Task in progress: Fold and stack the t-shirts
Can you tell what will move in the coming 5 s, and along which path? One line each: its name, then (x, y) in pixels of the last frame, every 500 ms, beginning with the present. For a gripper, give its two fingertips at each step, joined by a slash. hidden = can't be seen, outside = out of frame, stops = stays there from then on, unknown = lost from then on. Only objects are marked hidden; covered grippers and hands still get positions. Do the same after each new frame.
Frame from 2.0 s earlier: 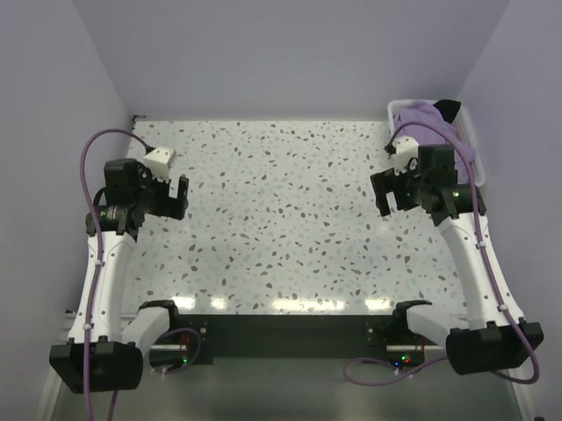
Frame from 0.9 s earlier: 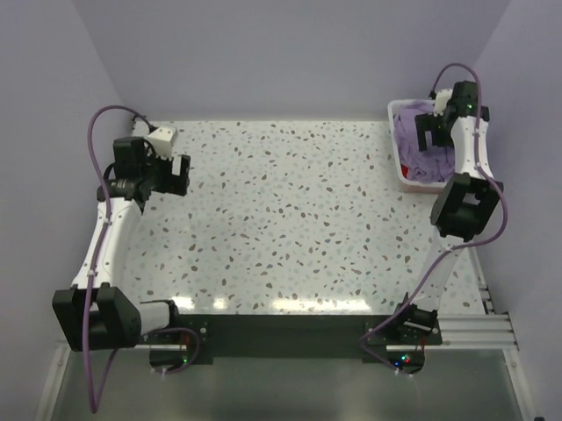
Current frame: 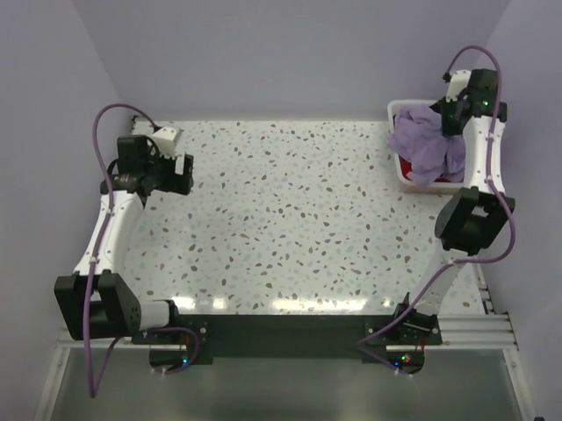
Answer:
purple t-shirt: (430, 142) (431, 124) (432, 122) (428, 150) (428, 151) (434, 141) (442, 128) (464, 99) (448, 107) (443, 130) (439, 151)
red t-shirt: (432, 162) (434, 160) (435, 160) (431, 160) (431, 160) (432, 158) (432, 156) (452, 147) (449, 153) (442, 157) (436, 161)
robot's right gripper: (445, 131)/(446, 131) (449, 83)/(450, 83) (464, 91)/(465, 91) (432, 146)/(437, 146) (435, 149)/(444, 149) (445, 144)/(447, 144) (468, 110)/(469, 110) (543, 8)/(545, 8) (498, 35)/(499, 35) (487, 117)/(490, 117) (452, 154)/(468, 152)

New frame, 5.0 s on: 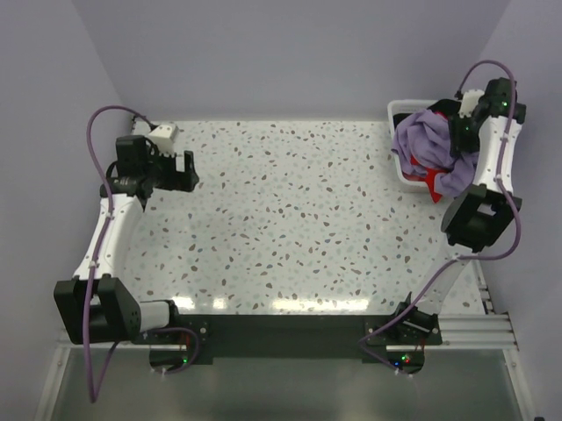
purple t-shirt: (438, 151) (442, 150) (439, 149) (437, 148) (438, 148) (449, 147) (471, 112) (456, 81) (423, 70) (364, 74) (311, 138)
robot's left gripper: (169, 174)/(198, 178) (173, 189)/(201, 193) (174, 192)/(202, 197) (175, 193)/(203, 197) (175, 193)/(203, 197) (176, 192)/(203, 196) (174, 184)/(202, 188) (174, 182)/(201, 186) (173, 177)/(201, 181) (169, 176)/(197, 179) (164, 177)/(194, 180)
robot's right gripper: (452, 154)/(467, 152) (462, 178)/(484, 183) (448, 181)/(471, 193) (450, 169)/(470, 184) (461, 180)/(464, 183) (492, 132)/(492, 132) (527, 46)/(528, 47) outside outside outside (321, 51)/(330, 48)

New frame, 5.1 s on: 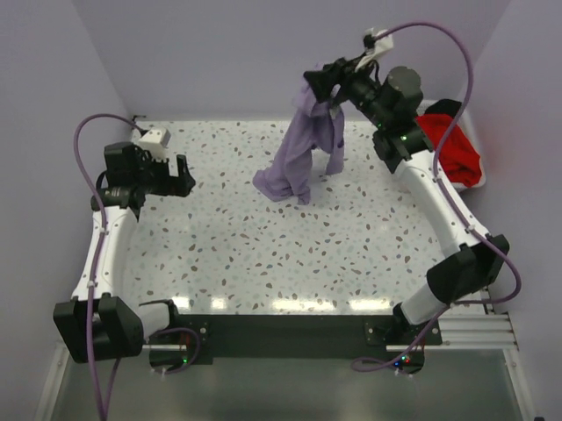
purple t-shirt: (303, 149) (308, 179) (308, 179) (303, 181) (286, 186) (263, 192) (250, 215) (248, 215) (249, 214) (259, 211) (258, 212)
robot's left gripper: (165, 177)/(194, 181) (211, 181)/(231, 195) (262, 180)/(278, 192) (261, 182)/(261, 182) (216, 171)/(216, 171) (196, 159)/(217, 169) (162, 163)/(186, 167) (216, 220)/(231, 240) (212, 213)/(228, 234) (212, 218)/(212, 218) (196, 204)/(196, 204)
robot's right gripper: (306, 72)/(323, 66) (330, 150)/(354, 144) (336, 178)/(357, 173) (348, 185)/(348, 185) (367, 177)/(367, 177) (303, 199)/(303, 199) (234, 199)/(246, 188) (267, 179)/(284, 172) (266, 177)/(270, 175) (329, 173)/(329, 173) (307, 170)/(310, 169)

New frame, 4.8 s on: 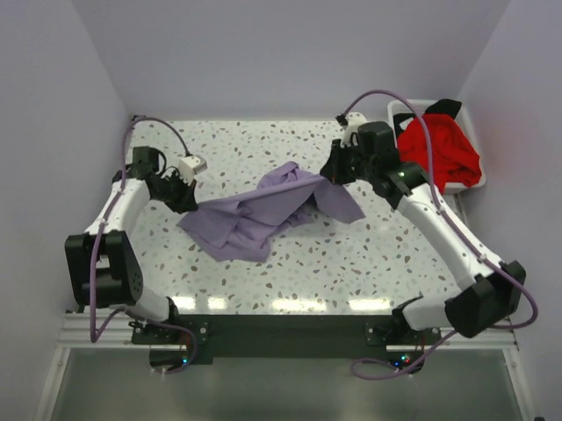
purple t-shirt: (264, 211) (253, 212) (253, 212) (253, 212) (253, 212) (253, 212) (253, 212) (253, 212) (254, 205) (258, 158) (253, 122)
robot's left gripper: (197, 207)/(197, 207) (179, 190)/(187, 193) (176, 193)/(188, 198) (176, 198)/(189, 203) (176, 203)/(190, 210) (200, 230)/(207, 240) (203, 230)/(211, 242) (203, 232)/(206, 236) (181, 191)/(181, 191) (134, 112)/(134, 112) (80, 63)/(80, 63)
robot's right gripper: (323, 171)/(323, 171) (304, 178)/(322, 171) (302, 217)/(312, 215) (295, 215)/(304, 216) (297, 217)/(297, 218) (311, 214)/(311, 214) (313, 214)/(313, 214) (318, 215)/(318, 215) (334, 197)/(334, 197) (370, 113)/(370, 112) (413, 53)/(413, 53)

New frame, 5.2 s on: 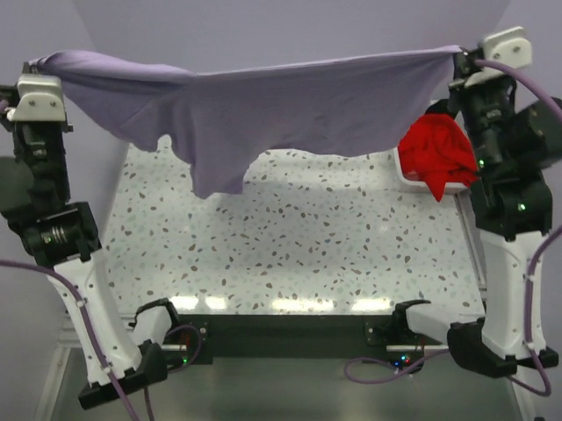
purple t-shirt: (246, 110) (276, 175) (273, 232) (271, 241) (268, 211) (268, 211) (271, 217) (272, 225) stops
robot's left gripper: (28, 62)/(28, 62) outside (127, 126)/(127, 126) (173, 141)/(173, 141) (179, 126)/(179, 126) (169, 132)/(169, 132) (171, 170)/(171, 170) (186, 213)/(186, 213) (178, 190)/(178, 190) (179, 215)/(179, 215) (184, 224)/(184, 225)
robot's right gripper: (462, 46)/(462, 46) (504, 46)/(505, 45) (371, 121)/(371, 121) (348, 149)/(348, 149) (346, 129)/(346, 129) (344, 135)/(344, 135) (361, 132)/(361, 132) (360, 156)/(360, 156) (363, 155)/(363, 155) (365, 169)/(365, 169) (366, 172)/(366, 172)

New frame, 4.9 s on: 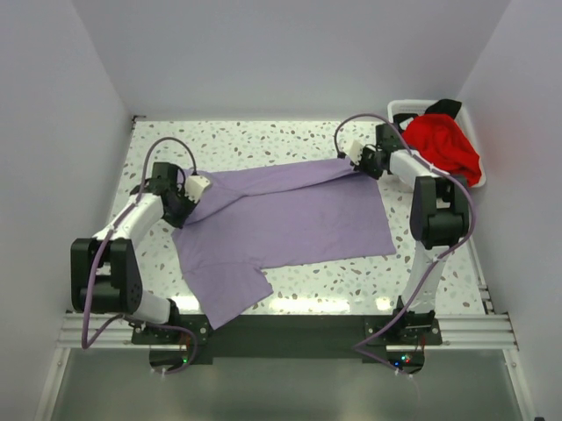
robot's left gripper: (182, 223)/(182, 223) (191, 220)/(192, 220) (202, 229)/(202, 229) (207, 215)/(207, 215) (199, 229)/(207, 239) (212, 187)/(222, 193) (212, 191)/(223, 196) (222, 196)/(223, 196) (243, 207)/(248, 212) (190, 175)/(198, 178) (179, 183)/(187, 184)
robot's right gripper: (366, 172)/(366, 172) (366, 170)/(366, 170) (366, 171)/(366, 170) (366, 171)/(366, 170) (366, 181)/(369, 170) (366, 167)/(372, 155) (362, 175)/(368, 165) (362, 175)/(368, 165) (362, 175)/(368, 165) (345, 174)/(350, 166) (342, 176)/(346, 169)

